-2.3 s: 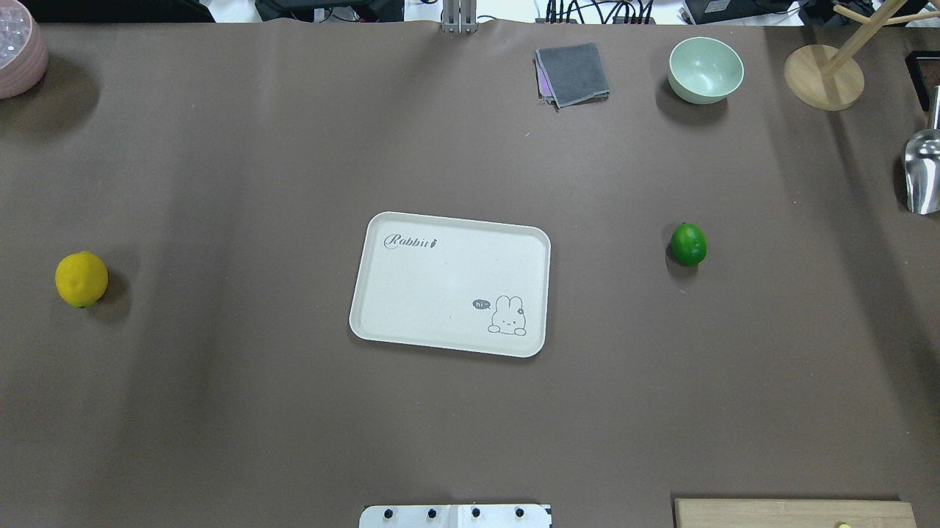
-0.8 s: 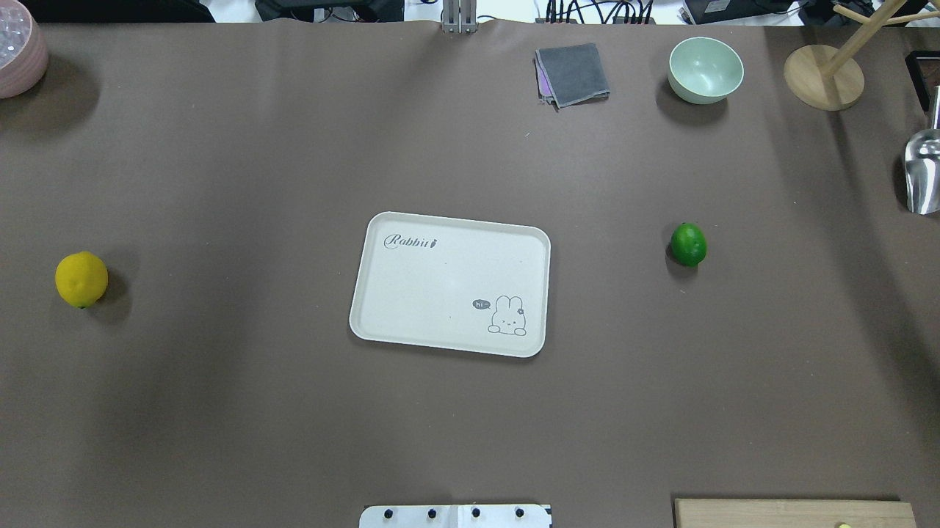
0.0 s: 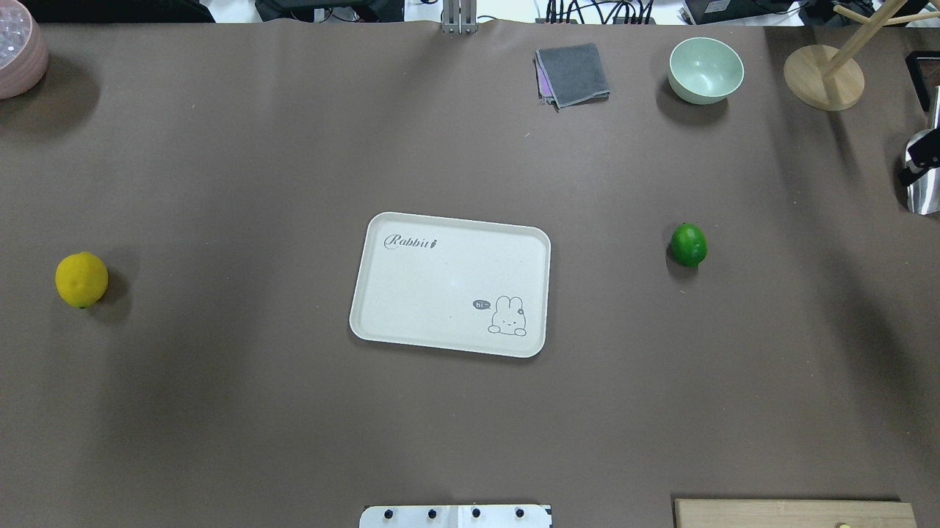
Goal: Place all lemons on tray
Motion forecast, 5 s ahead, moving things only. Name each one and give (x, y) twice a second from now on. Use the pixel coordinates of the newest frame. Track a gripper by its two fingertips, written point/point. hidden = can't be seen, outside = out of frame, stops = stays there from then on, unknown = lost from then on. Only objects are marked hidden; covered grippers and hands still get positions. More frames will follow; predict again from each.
yellow lemon: (82, 279) (82, 279) (82, 279) (82, 279) (82, 279) (82, 279) (82, 280) (80, 282) (81, 284) (72, 268) (62, 217)
green lemon: (687, 245) (687, 245) (687, 245) (687, 245) (687, 245) (688, 245) (688, 245) (690, 240) (664, 209) (598, 196) (539, 218)
robot's left gripper: outside outside outside/(57, 214) (31, 234)/(92, 225) (22, 261)/(81, 258) (17, 268)/(76, 267) (23, 273)/(81, 270) (47, 280)/(98, 277) (61, 282)/(99, 279) (57, 276)/(95, 274) (41, 219)/(83, 218)
robot's right gripper: (904, 183)/outside (819, 163)/(876, 168) (733, 167)/(789, 171) (681, 203)/(733, 203) (670, 230)/(720, 228) (668, 245)/(717, 243) (668, 244)/(702, 243) (673, 243)/(701, 242) (657, 205)/(685, 206) (581, 191)/(610, 191) (523, 219)/(549, 213)

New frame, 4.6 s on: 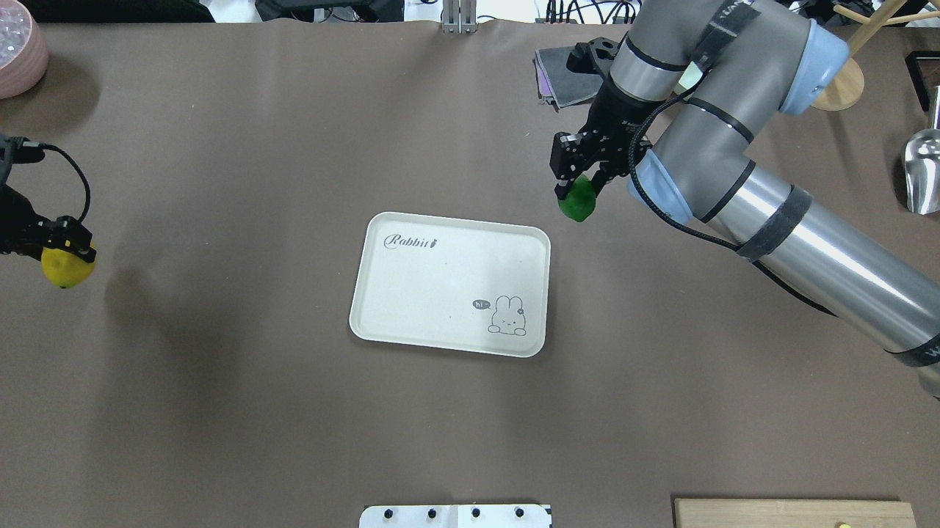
yellow lemon: (68, 261) (69, 203) (107, 150) (155, 141) (258, 175) (370, 261) (408, 277) (439, 288) stops
green lemon: (577, 198) (530, 225) (499, 249) stops
robot's left gripper: (51, 263)/(90, 262) (45, 203)/(88, 203) (85, 149)/(132, 148) (134, 144)/(181, 141) (241, 175)/(287, 168) (351, 267)/(396, 259) (408, 297)/(449, 287) (418, 288)/(457, 277) (408, 281)/(462, 266) (320, 235)/(378, 222) (161, 215)/(222, 212)
robot's right gripper: (562, 196)/(591, 195) (512, 224)/(537, 218) (495, 238)/(525, 226) (536, 196)/(578, 185) (625, 141)/(667, 142) (675, 158)/(717, 161) (736, 210)/(779, 210) (821, 221)/(869, 222) (923, 210)/outside outside outside

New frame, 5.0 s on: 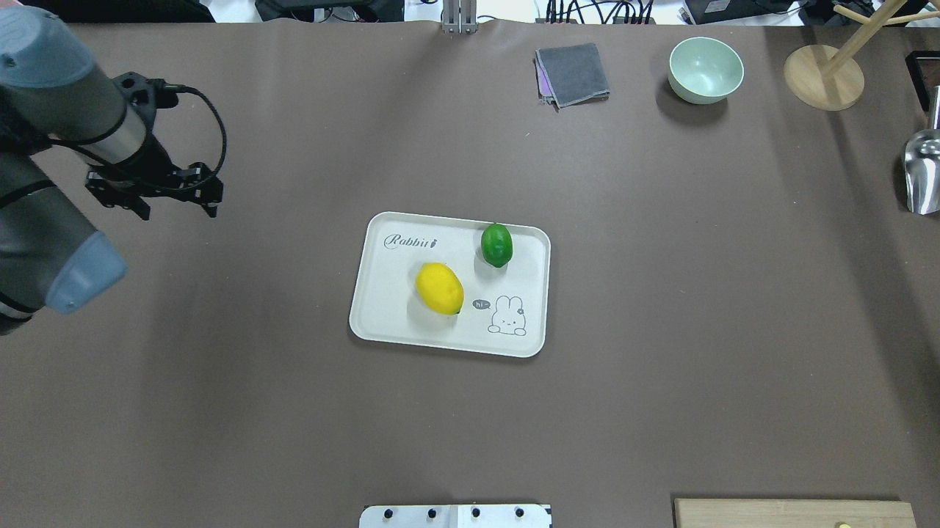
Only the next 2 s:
robot's left gripper: (152, 215)/(214, 213) outside/(35, 212) outside outside outside

